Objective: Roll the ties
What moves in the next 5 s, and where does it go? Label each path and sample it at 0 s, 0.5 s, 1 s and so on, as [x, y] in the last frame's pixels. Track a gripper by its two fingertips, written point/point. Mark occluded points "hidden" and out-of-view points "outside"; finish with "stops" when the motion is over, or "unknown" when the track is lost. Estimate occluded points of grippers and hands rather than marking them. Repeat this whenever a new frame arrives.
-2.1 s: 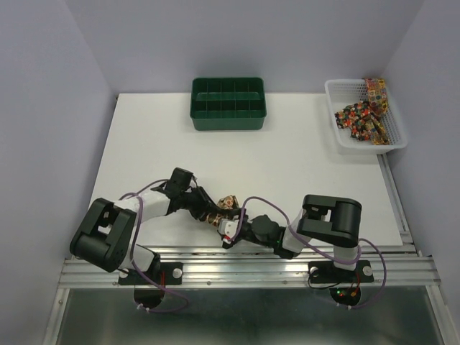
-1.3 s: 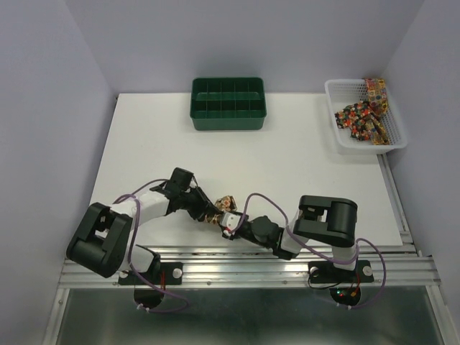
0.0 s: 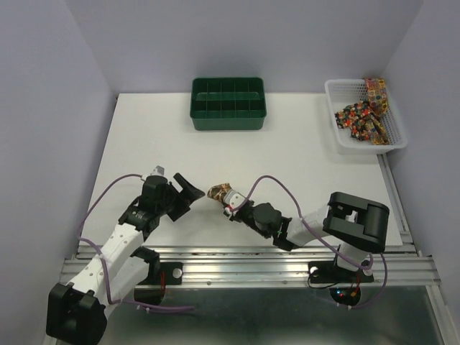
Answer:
rolled brown patterned tie: [220, 193] [222, 196] [224, 199] [226, 200] [227, 198] [228, 198] [229, 197] [230, 197] [231, 199] [232, 201] [234, 203]
robot's left gripper: [189, 207]/[203, 193] [192, 219]/[204, 204] [197, 214]/[209, 201] [205, 212]/[217, 201] [216, 211]/[226, 201] [218, 205]/[226, 194] [223, 202]/[227, 196] [223, 202]/[227, 197] [224, 204]/[228, 199] [225, 205]/[228, 201] [226, 206]/[230, 202]
robot's right gripper: [221, 199]/[226, 193] [216, 213]/[220, 207] [223, 205]/[228, 203] [226, 201]/[230, 201] [226, 199]/[229, 202] [226, 202]/[228, 205] [228, 201]/[229, 204] [228, 201]/[230, 204] [228, 200]/[235, 208] [230, 198]/[237, 205] [233, 202]/[236, 205]

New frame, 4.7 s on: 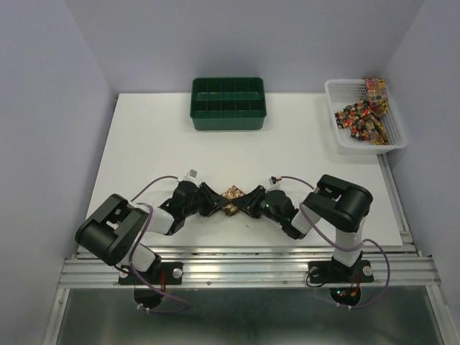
rolled brown patterned tie: [233, 201] [234, 204] [235, 205] [230, 195] [229, 191] [227, 190] [224, 189] [221, 188] [220, 190] [220, 189] [218, 186]
robot's left gripper: [225, 205]/[229, 201] [225, 209]/[229, 206] [219, 207]/[228, 196] [215, 202]/[224, 192] [215, 199]/[225, 189] [216, 195]/[226, 186] [218, 191]/[227, 183] [218, 186]/[225, 180] [217, 185]/[225, 179] [217, 182]/[221, 179] [215, 180]/[218, 178]
robot's right gripper: [233, 201]/[235, 204] [233, 205]/[235, 208] [234, 204]/[236, 207] [232, 191]/[234, 193] [228, 190]/[230, 192] [224, 191]/[225, 193] [220, 191]/[221, 193] [217, 189]/[218, 191] [216, 192]/[217, 193] [216, 193]/[216, 194] [224, 199]/[229, 198]

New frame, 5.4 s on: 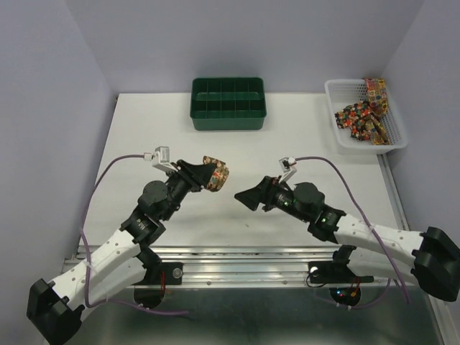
rolled brown patterned tie: [215, 173] [205, 111] [203, 105] [201, 99] [202, 104] [200, 105] [201, 108] [201, 111] [201, 113] hidden hidden
robot's left gripper: [209, 164]/[214, 163] [196, 103]/[204, 101] [194, 83]/[200, 82] [194, 86]/[200, 84] [195, 95]/[200, 94] [192, 96]/[197, 95] [193, 98]/[198, 97] [194, 100]/[199, 99] [195, 102]/[200, 101] [197, 107]/[202, 105] [194, 112]/[203, 107]
robot's right gripper: [236, 193]/[248, 191] [260, 178]/[278, 181] [274, 171]/[293, 176] [278, 169]/[298, 175] [277, 170]/[298, 176] [277, 170]/[298, 176] [276, 171]/[297, 176] [279, 168]/[300, 174] [283, 166]/[302, 172] [287, 166]/[303, 173] [287, 167]/[303, 175]

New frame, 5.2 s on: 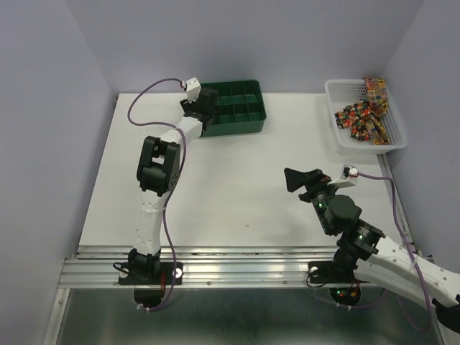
robot's left gripper: [191, 115]/[205, 109] [186, 117]/[205, 110] [185, 115]/[204, 109] [192, 113]/[197, 112] [191, 114]/[194, 114] [186, 113]/[186, 113] [190, 116]/[190, 116] [190, 114]/[197, 116] [185, 109]/[200, 112] [188, 110]/[198, 111] [186, 102]/[197, 103]
robot's right gripper: [286, 167]/[303, 175] [285, 168]/[301, 175] [284, 168]/[301, 176] [265, 175]/[285, 178] [259, 174]/[281, 175] [256, 175]/[279, 176] stops

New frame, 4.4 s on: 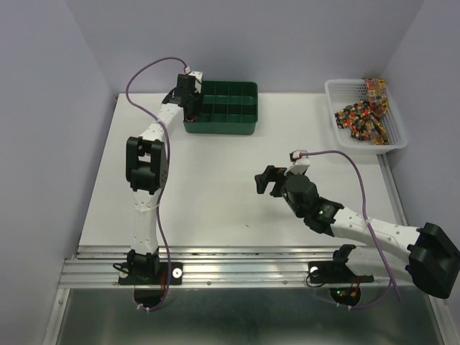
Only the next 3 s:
robot's left gripper: [188, 111]/[198, 112] [186, 104]/[196, 105] [188, 108]/[195, 109] [188, 107]/[197, 108] [188, 105]/[200, 107] [174, 91]/[197, 90] [148, 150]/[170, 139]
robot's right gripper: [256, 175]/[279, 175] [256, 176]/[278, 175] [255, 177]/[278, 177] [256, 176]/[279, 176] [256, 176]/[279, 176] [258, 174]/[280, 174] [274, 171]/[297, 177]

